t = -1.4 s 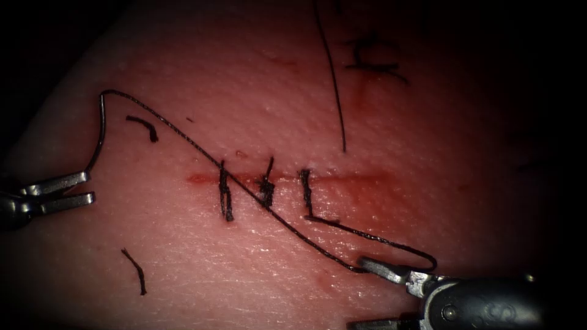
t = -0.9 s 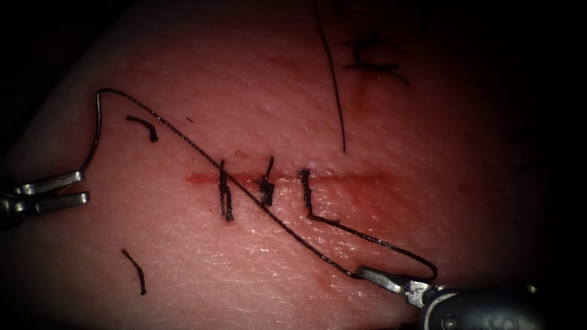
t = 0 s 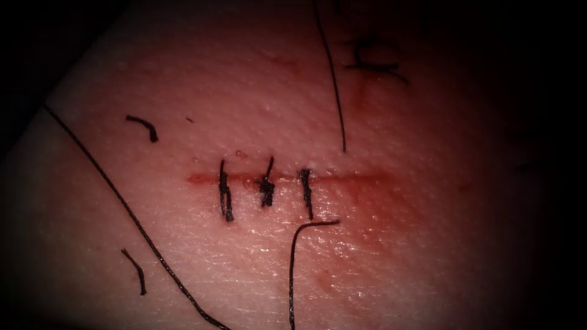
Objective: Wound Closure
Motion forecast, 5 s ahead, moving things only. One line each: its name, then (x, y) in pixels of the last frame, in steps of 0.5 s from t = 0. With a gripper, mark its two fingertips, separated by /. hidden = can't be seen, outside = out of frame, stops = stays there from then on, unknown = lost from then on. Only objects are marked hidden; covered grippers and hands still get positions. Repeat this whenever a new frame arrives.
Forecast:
curved suture needle: hidden hidden hidden (18, 147) (29, 148) (72, 143) (120, 117) (129, 121) (126, 120) (129, 122) (133, 124)
black suture thread: (216, 229) (213, 227) (211, 224) (209, 222) (207, 218) (213, 206) (225, 179) (227, 179) (227, 179) (230, 180) (232, 181)
left gripper: outside outside outside outside (1, 192)/(9, 216) (55, 187)/(61, 209) (112, 156)/(118, 177) (122, 159)/(129, 180) (117, 159)/(124, 179) (122, 161)/(128, 181) (126, 164)/(132, 184)
right gripper: outside outside outside (332, 195)/(327, 253) (321, 212)/(320, 221) (316, 253)/(315, 262) outside outside outside outside (436, 214)/(433, 274)

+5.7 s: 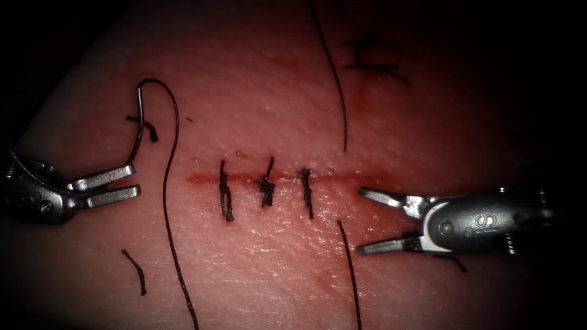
curved suture needle: (140, 127) (138, 127) (147, 129) (147, 129) (148, 129) (148, 129) (148, 129) (148, 130) (151, 133) stops
black suture thread: (235, 182) (235, 182) (238, 183) (238, 183) (238, 183) (240, 184) (242, 185) (243, 185) stops
left gripper: (133, 170)/(139, 191) (131, 169)/(138, 190) (140, 171)/(147, 192) (141, 171)/(147, 192) (142, 171)/(148, 192) (142, 171)/(147, 193) (141, 171)/(147, 193) (142, 173)/(148, 194) (145, 177)/(151, 198) stops
right gripper: (360, 191)/(358, 250) (324, 215)/(323, 227) (333, 244)/(332, 254) outside outside outside outside outside (422, 207)/(422, 265) (380, 202)/(381, 259) (326, 205)/(327, 246)

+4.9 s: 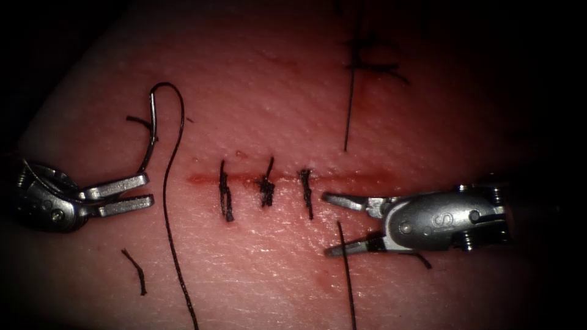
curved suture needle: (152, 134) (153, 134) (154, 134) (157, 134) (158, 135) (158, 135) (158, 136) (159, 138) (160, 138) (162, 140) (170, 144)
black suture thread: (246, 187) (249, 187) (249, 187) (248, 187) (245, 191) (243, 197) (242, 202) (242, 207) (260, 211) stops
left gripper: (147, 179)/(152, 200) (148, 179)/(153, 200) (149, 179)/(154, 201) (152, 179)/(157, 200) (153, 179)/(158, 201) (153, 180)/(159, 201) (154, 181)/(159, 203) (154, 183)/(160, 205) (154, 184)/(160, 206) (157, 186)/(162, 208) (165, 189)/(170, 212)
right gripper: (324, 196)/(326, 252) (332, 243)/(332, 253) (336, 273)/(336, 283) outside outside outside outside outside outside outside outside

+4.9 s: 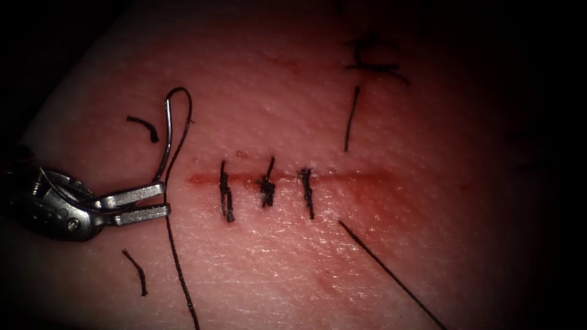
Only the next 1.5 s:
curved suture needle: (169, 142) (175, 150) (181, 157) (187, 165)
left gripper: (163, 188)/(169, 210) (170, 196)/(175, 218) (176, 204)/(182, 226) (182, 212)/(188, 234)

